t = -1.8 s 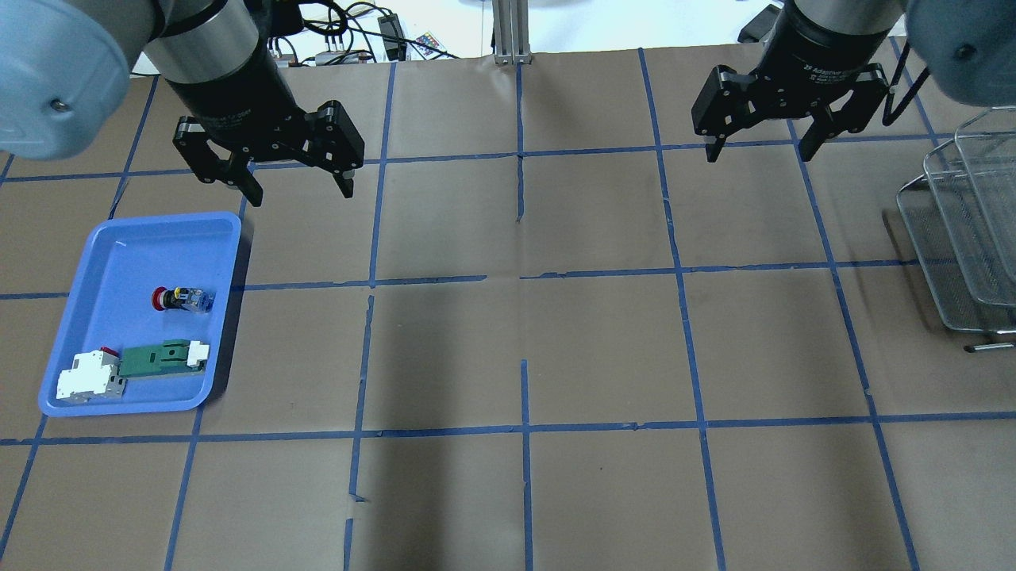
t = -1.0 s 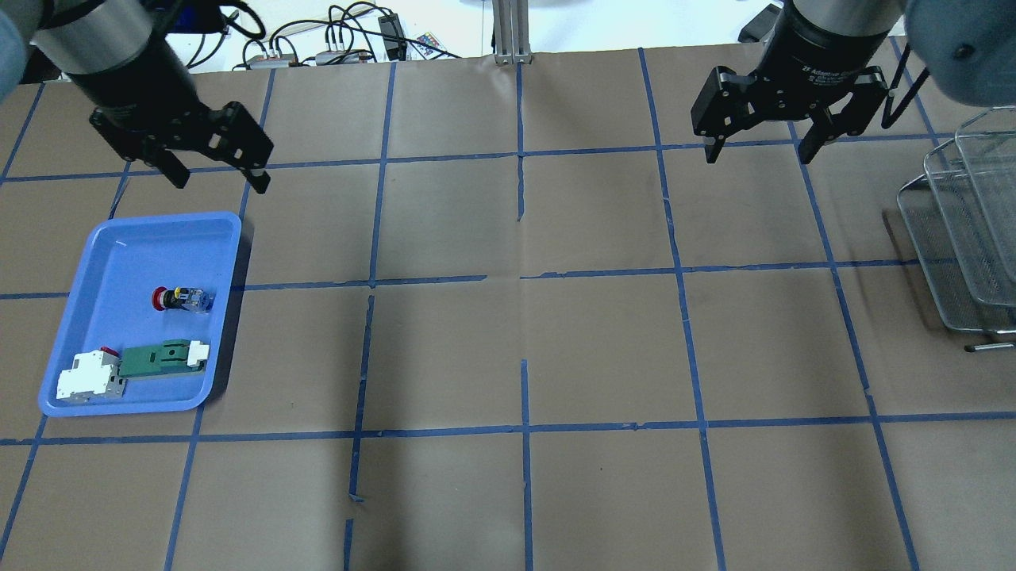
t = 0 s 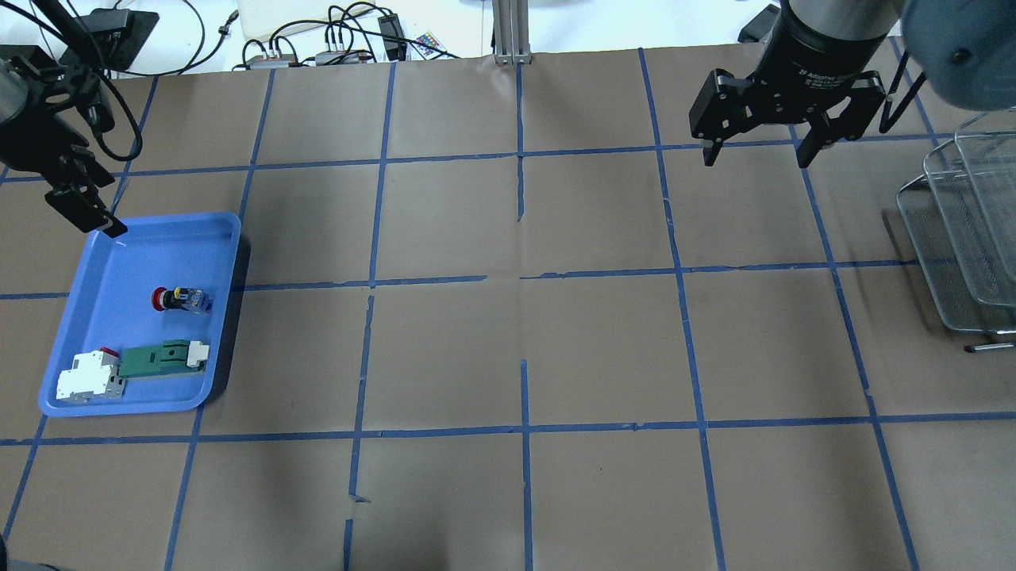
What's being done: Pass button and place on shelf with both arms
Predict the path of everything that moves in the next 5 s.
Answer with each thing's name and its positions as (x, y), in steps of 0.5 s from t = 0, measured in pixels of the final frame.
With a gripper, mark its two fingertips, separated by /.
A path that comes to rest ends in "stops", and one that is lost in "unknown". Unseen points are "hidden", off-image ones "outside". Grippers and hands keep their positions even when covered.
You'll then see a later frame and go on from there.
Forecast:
red-capped push button: (181, 298) (181, 298) (181, 298) (181, 298) (181, 298) (173, 294) (167, 285) (205, 247) (242, 208) (334, 189) (434, 173)
robot's left gripper: (108, 186)/(121, 231) (132, 226)/(125, 277) (167, 261)/(150, 309) (169, 271)/(153, 318) (174, 278)/(158, 322) (170, 288)/(163, 309) (158, 279)/(150, 300) (169, 251)/(158, 274) (227, 202)/(216, 227) (343, 166)/(340, 192) (436, 170)/(438, 196)
robot's right gripper: (712, 160)/(799, 161) (712, 161)/(798, 162) (712, 159)/(798, 160) (711, 160)/(797, 161) (711, 160)/(797, 162) (712, 158)/(797, 160) (713, 142)/(799, 142) (681, 139)/(763, 143) (659, 122)/(738, 124) (640, 111)/(708, 93) (635, 135)/(673, 84)

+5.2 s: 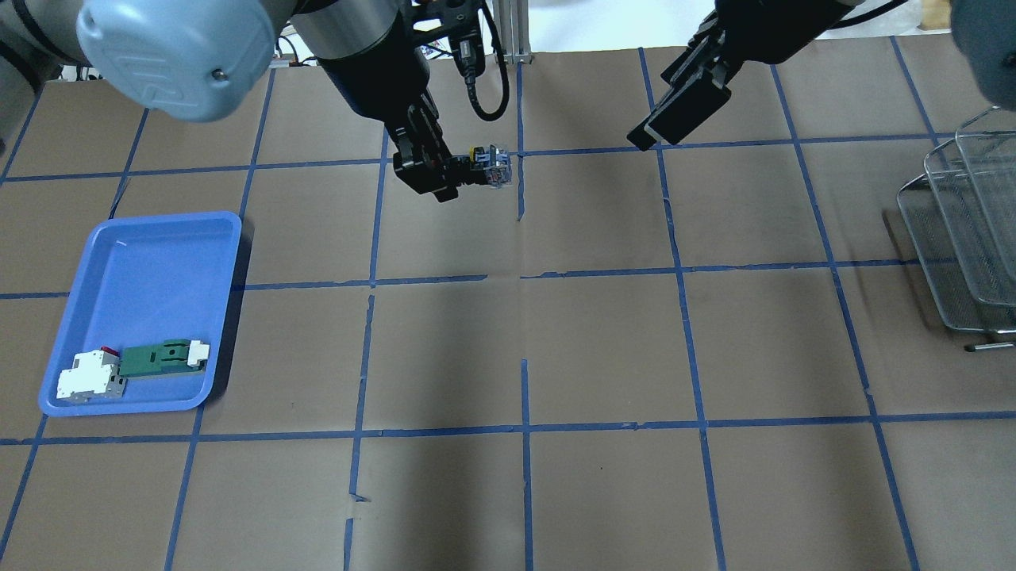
red-capped push button: (473, 167) (514, 174) (533, 175) (555, 179) (578, 183) (589, 188) (587, 189) (589, 188) (602, 185) (669, 171) (842, 144)
robot's left gripper: (456, 171)/(459, 199) (484, 179)/(488, 207) (503, 178)/(508, 208) (541, 179)/(546, 212) (552, 184)/(558, 219) (552, 187)/(557, 223) (551, 188)/(556, 224) (548, 184)/(554, 224) (523, 148)/(535, 235) (402, 135)/(437, 210) (305, 145)/(365, 192)
robot's right gripper: (636, 152)/(660, 91) (640, 193)/(638, 117) (654, 205)/(640, 127) (631, 203)/(621, 126) (626, 211)/(616, 132) (619, 233)/(610, 154) (613, 229)/(606, 162) (604, 212)/(600, 180) (605, 211)/(600, 180) (675, 195)/(672, 167) (858, 153)/(859, 129)

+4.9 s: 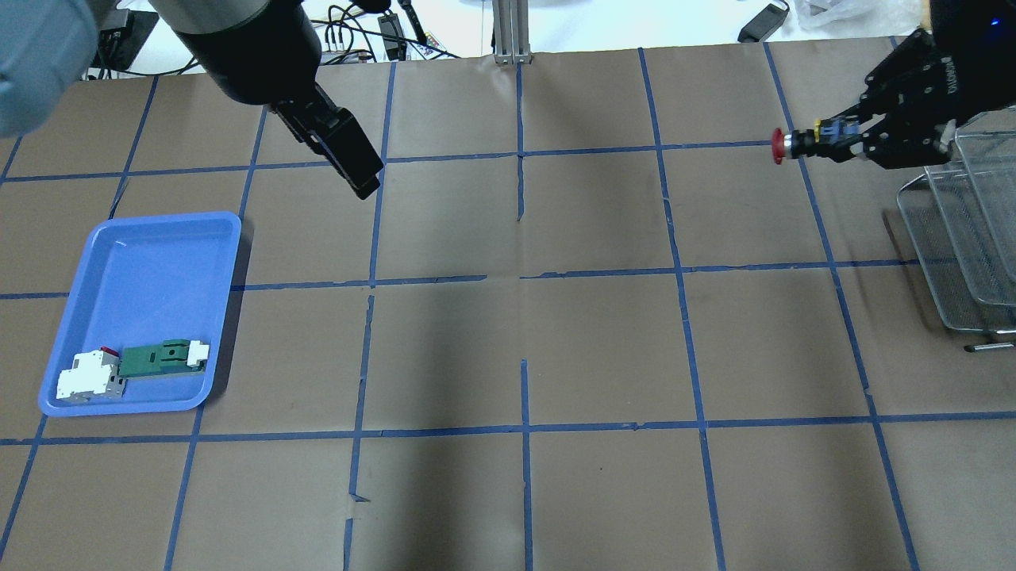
red-capped push button: (814, 141) (955, 156) (1008, 172) (1011, 186) (1013, 200) stops
robot's left gripper: (313, 139)/(370, 191) (307, 158)/(368, 196) (298, 169)/(364, 198) (236, 144)/(310, 157) (206, 144)/(285, 151) (194, 155)/(277, 156) (193, 166)/(277, 160) (194, 165)/(279, 156) (195, 163)/(279, 154) stops
robot's right gripper: (827, 156)/(828, 131) (985, 163)/(986, 140) outside outside outside (998, 185)/outside (845, 167)/(896, 122) (735, 158)/(808, 131) (709, 137)/(792, 129) (696, 142)/(782, 134) (711, 144)/(797, 137)

